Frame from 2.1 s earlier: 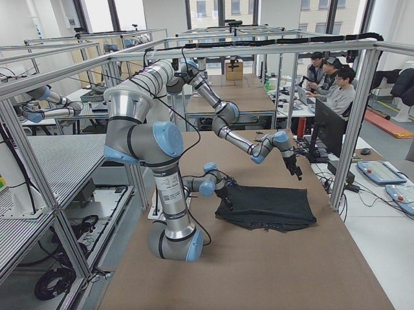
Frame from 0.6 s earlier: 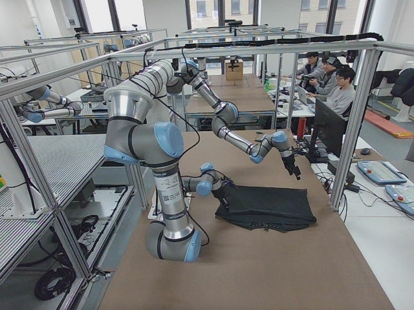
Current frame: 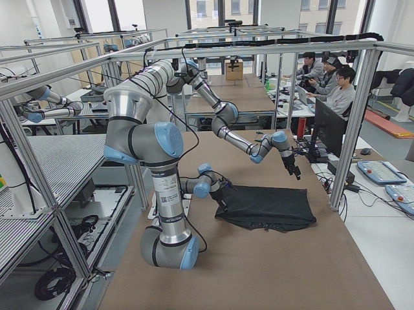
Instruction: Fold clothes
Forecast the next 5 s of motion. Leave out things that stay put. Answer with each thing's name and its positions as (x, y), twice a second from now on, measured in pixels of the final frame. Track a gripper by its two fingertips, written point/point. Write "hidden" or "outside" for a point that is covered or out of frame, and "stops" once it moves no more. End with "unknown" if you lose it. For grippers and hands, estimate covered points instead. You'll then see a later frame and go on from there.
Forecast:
black garment: (267, 207) (263, 210) (260, 212) (257, 214) stops
left gripper: (224, 212)/(227, 209) (228, 216)/(230, 213) (231, 220)/(234, 217) (235, 224)/(237, 221) (244, 231)/(247, 227) (255, 237)/(258, 234) (265, 243)/(268, 239) (270, 228)/(272, 225) (276, 230)/(279, 227) (283, 235)/(286, 232) (263, 234)/(266, 231)

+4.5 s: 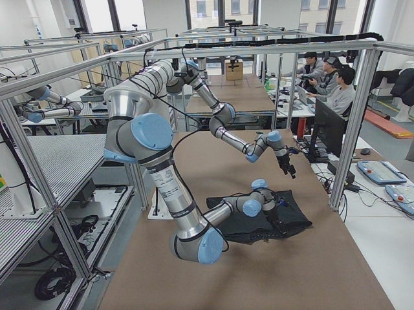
left gripper: (283, 235)/(286, 232) (262, 234)/(265, 231) (241, 232)/(244, 230) (228, 233)/(231, 231) (219, 236)/(222, 235) (211, 238)/(215, 237) (211, 237)/(213, 237) (211, 237)/(213, 237) (210, 232)/(212, 232) (205, 226)/(207, 226) (200, 220)/(202, 220)
right gripper: (293, 179)/(296, 176) (293, 179)/(296, 176) (293, 179)/(296, 176) (293, 179)/(295, 177) (293, 180)/(295, 178) (292, 181)/(294, 178) (292, 181)/(294, 178) (292, 181)/(294, 178) (288, 181)/(290, 178) (257, 182)/(261, 180) (226, 182)/(231, 182)

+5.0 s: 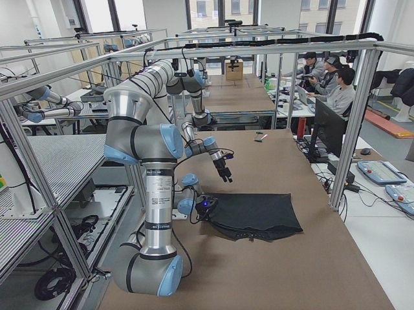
black garment: (251, 215) (251, 215) (251, 215) (251, 214) (250, 213) (254, 212) (262, 212) (270, 211) (275, 212) stops
left gripper: (200, 220)/(202, 220) (200, 220)/(202, 220) (201, 219)/(203, 219) (202, 217)/(204, 217) (204, 215)/(206, 215) (218, 214)/(220, 214) (247, 214)/(249, 214) (275, 214)/(277, 214) (296, 222)/(299, 221) (314, 249)/(318, 246) (334, 282)/(338, 277)
right gripper: (226, 182)/(232, 181) (215, 187)/(221, 187) (209, 188)/(214, 188) (207, 185)/(210, 185) (204, 183)/(207, 183) (217, 181)/(219, 180) (246, 179)/(248, 178) (276, 177)/(278, 176) (294, 179)/(297, 178) (296, 172)/(299, 170) (293, 159)/(295, 157)

